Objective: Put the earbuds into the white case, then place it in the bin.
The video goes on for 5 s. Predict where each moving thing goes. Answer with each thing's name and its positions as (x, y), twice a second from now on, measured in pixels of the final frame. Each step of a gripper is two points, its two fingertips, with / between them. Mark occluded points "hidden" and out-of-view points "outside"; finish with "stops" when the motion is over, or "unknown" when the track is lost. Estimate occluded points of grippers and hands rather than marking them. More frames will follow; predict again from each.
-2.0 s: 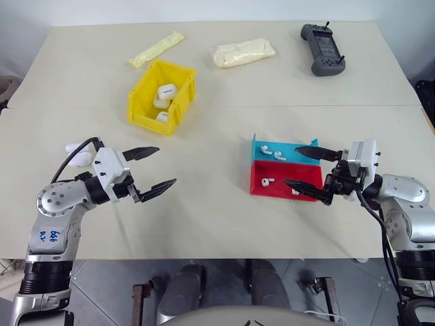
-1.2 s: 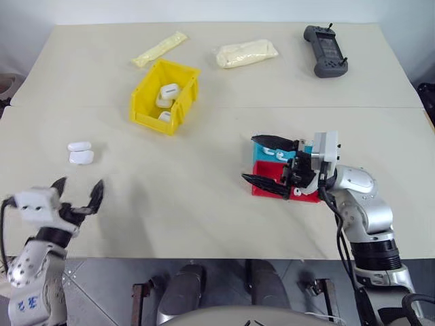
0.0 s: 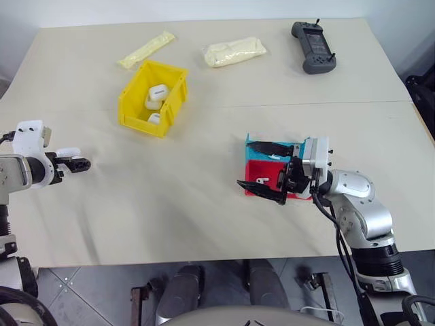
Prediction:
white earbud charging case: (69, 159) (83, 152) (96, 144) (143, 148) (191, 161) (240, 173) (258, 179) (260, 178) (260, 178) (259, 176) (258, 170)
white earbud: hidden hidden hidden hidden hidden (308, 195) (308, 195) (308, 195) (306, 194) (306, 187) (307, 170)
white earbud: (274, 156) hidden hidden hidden hidden (289, 158) stops
left gripper: (73, 162)/(90, 164) (83, 155)/(103, 159) (92, 148)/(115, 153) (136, 148)/(159, 160) (184, 156)/(204, 178) (233, 164)/(248, 195) (252, 168)/(266, 202) (254, 168)/(268, 201) (254, 168)/(268, 200) (253, 166)/(267, 198) (251, 160)/(265, 194)
right gripper: (246, 144)/(237, 181) (250, 147)/(240, 183) (254, 149)/(243, 185) (268, 153)/(256, 188) (291, 165)/(280, 201) (313, 178)/(304, 214) (304, 183)/(298, 217) (305, 184)/(303, 205) (305, 189)/(304, 199) (306, 185)/(304, 191) (307, 167)/(306, 176)

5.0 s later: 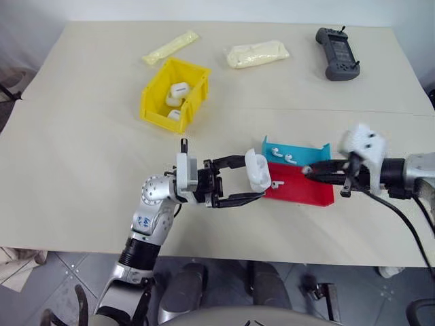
white earbud charging case: (258, 170) (262, 167) (261, 166) (263, 168) (265, 170) (261, 161) (258, 162) (242, 163) (235, 164) (233, 162) (231, 162)
white earbud: (307, 170) (298, 140) (273, 141) (270, 149) (270, 153) (266, 151) (262, 153) (245, 156) (238, 157) (234, 155) (232, 154)
left gripper: (251, 160)/(265, 194) (257, 158)/(268, 191) (256, 158)/(267, 190) (257, 159)/(268, 192) (260, 161)/(269, 194) (255, 151)/(271, 183) (250, 153)/(267, 185) (235, 156)/(251, 185) (229, 157)/(246, 185) (227, 155)/(245, 182) (225, 156)/(244, 181)
right gripper: (307, 167)/(306, 176) (299, 133)/(292, 143) (274, 134)/(266, 144) (270, 141)/(264, 152) (271, 146)/(265, 156) (269, 133)/(259, 160) (335, 145)/(315, 176) (330, 148)/(314, 177) (300, 132)/(291, 160) (283, 131)/(277, 156) (283, 138)/(278, 158)

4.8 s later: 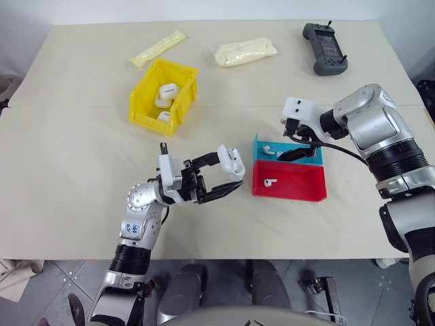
white earbud charging case: (231, 162) (232, 161) (232, 160) (231, 159) (230, 158) (230, 158) (233, 157) (240, 156) (244, 154) stops
white earbud: (232, 155) (232, 153) (232, 152) (232, 151) (230, 150) (230, 150) (234, 149) (242, 148) (247, 146) stops
white earbud: (281, 156) (281, 153) (281, 152) (281, 152) (280, 152) (279, 151) (291, 145) (286, 138) (269, 137) (257, 145) (251, 153)
left gripper: (225, 156)/(243, 182) (225, 155)/(244, 180) (225, 154)/(244, 179) (225, 153)/(244, 178) (223, 152)/(243, 177) (223, 152)/(242, 177) (226, 151)/(245, 177) (233, 149)/(251, 177) (237, 147)/(255, 175) stops
right gripper: (283, 135)/(277, 159) (282, 143)/(278, 157) (278, 144)/(276, 158) (277, 145)/(278, 159) (276, 144)/(279, 158) (275, 145)/(277, 154) (289, 140)/(288, 148) (287, 130)/(283, 139) (271, 128)/(266, 136) (259, 137)/(255, 145) (253, 146)/(248, 155)

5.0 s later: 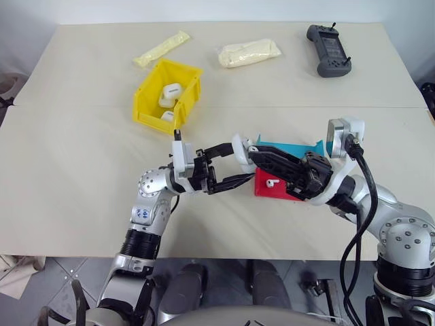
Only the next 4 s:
white earbud charging case: (245, 153) (247, 150) (239, 166) (241, 174) (238, 175) (189, 148) (154, 77) (171, 86) (168, 85)
white earbud: (247, 144) (250, 142) (243, 160) hidden hidden hidden hidden hidden hidden
white earbud: (251, 153) (255, 156) (246, 172) hidden hidden hidden hidden hidden hidden
left gripper: (239, 147)/(256, 174) (241, 144)/(258, 171) (233, 156)/(242, 183) (237, 163)/(241, 189) (234, 164)/(239, 191) (182, 144)/(197, 162) (144, 80)/(167, 88) (147, 85)/(172, 99) (134, 158)/(152, 185)
right gripper: (253, 146)/(248, 155) (273, 141)/(266, 159) (273, 155)/(271, 163) (250, 167)/(250, 171) (262, 174)/(261, 177) (299, 163)/(286, 184) (315, 153)/(293, 184) (309, 142)/(284, 173) (307, 151)/(290, 184)

